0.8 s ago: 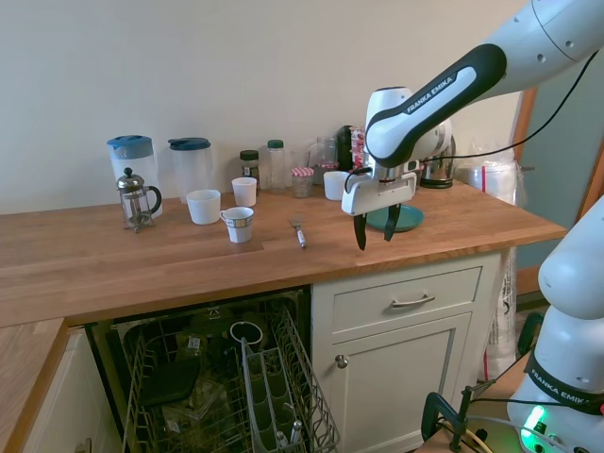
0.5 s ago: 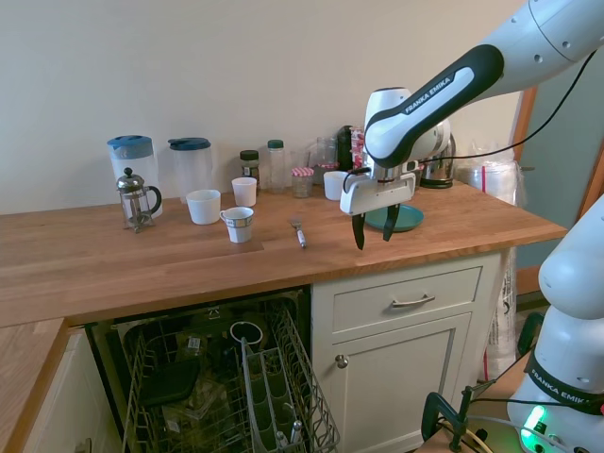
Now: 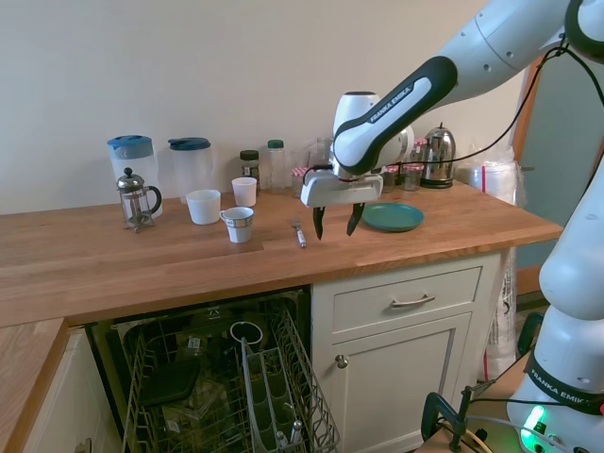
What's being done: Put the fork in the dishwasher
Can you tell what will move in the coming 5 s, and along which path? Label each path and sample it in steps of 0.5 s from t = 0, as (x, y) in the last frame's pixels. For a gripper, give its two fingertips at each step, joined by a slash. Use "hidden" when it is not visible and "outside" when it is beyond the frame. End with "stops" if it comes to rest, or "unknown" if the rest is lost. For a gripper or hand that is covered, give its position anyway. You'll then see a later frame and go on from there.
fork with white handle: (299, 233) (299, 233) (299, 233) (299, 233) (299, 233) (303, 234) (310, 233) (317, 231) (313, 243) (306, 260) (292, 289)
robot gripper: (320, 239)/(349, 235) (298, 239)/(328, 236) (287, 241)/(317, 238) (286, 243)/(316, 239) (292, 242)/(314, 240) (302, 242)/(311, 241) (310, 239)/(317, 238) (320, 229)/(327, 227) (316, 237)/(323, 234) (308, 250)/(315, 246) (293, 276)/(300, 270)

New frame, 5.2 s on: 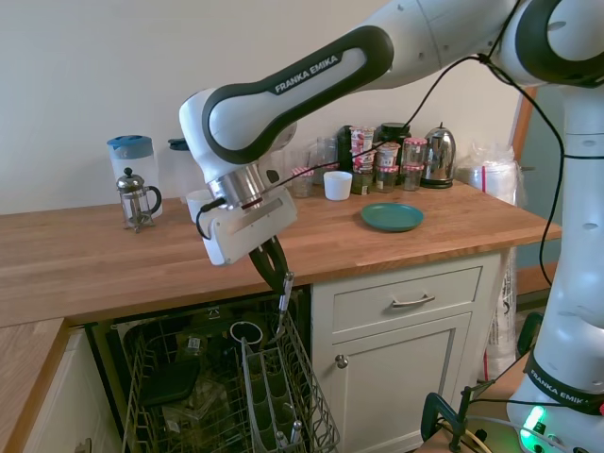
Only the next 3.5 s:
fork with white handle: (283, 308) (280, 326) (277, 339) (276, 350) (274, 354) (275, 363) (280, 376) (284, 390)
robot gripper: (282, 294)/(289, 288) (274, 307)/(280, 300) (269, 325)/(276, 317) (268, 338)/(275, 330) (266, 342)/(273, 334) (263, 346)/(271, 335) (259, 349)/(269, 334) (255, 352)/(267, 334)

